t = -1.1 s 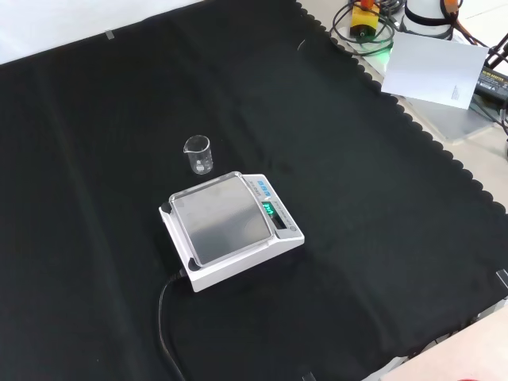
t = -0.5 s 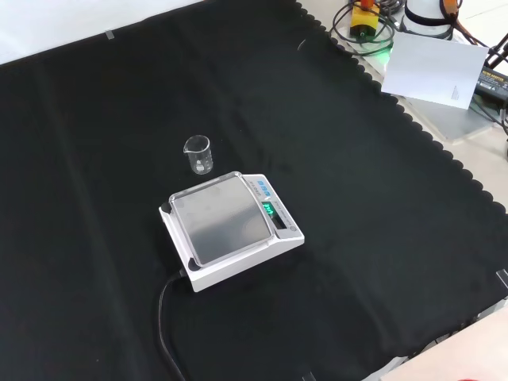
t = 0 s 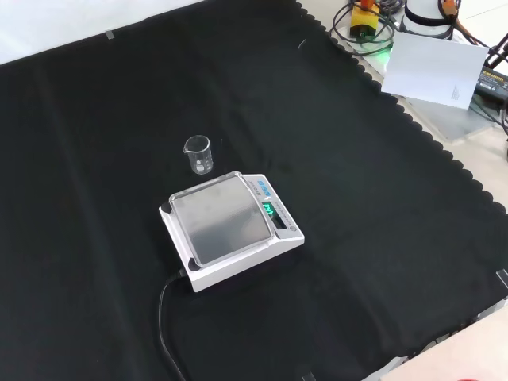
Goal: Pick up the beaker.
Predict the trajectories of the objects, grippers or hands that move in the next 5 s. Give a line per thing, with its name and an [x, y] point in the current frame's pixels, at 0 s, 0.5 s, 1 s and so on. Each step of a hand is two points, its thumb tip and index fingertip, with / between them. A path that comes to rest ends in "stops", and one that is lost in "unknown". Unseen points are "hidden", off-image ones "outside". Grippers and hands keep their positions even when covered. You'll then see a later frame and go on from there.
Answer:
white robot hand: outside outside [269, 54]/[230, 41] [264, 73]/[224, 61] [250, 103]/[205, 97] [250, 127]/[194, 125] [244, 137]/[190, 139] [239, 140]/[187, 144] [234, 142]/[183, 148] [234, 145]/[184, 153] [234, 154]/[186, 163]

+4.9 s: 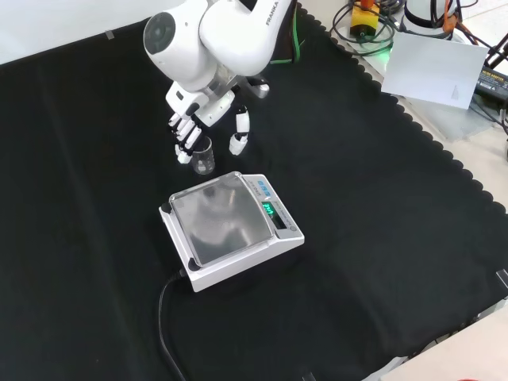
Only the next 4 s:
small glass beaker: [202, 155] [205, 154] [207, 154] [210, 153] [211, 153] [213, 148] [217, 142] [214, 122] [212, 100]
white robot hand: [234, 152]/[186, 161] [231, 154]/[188, 164] [228, 153]/[193, 163] [225, 152]/[197, 162] [227, 153]/[199, 159] [228, 148]/[201, 154] [233, 141]/[206, 150] [230, 120]/[202, 129] [229, 98]/[200, 106]

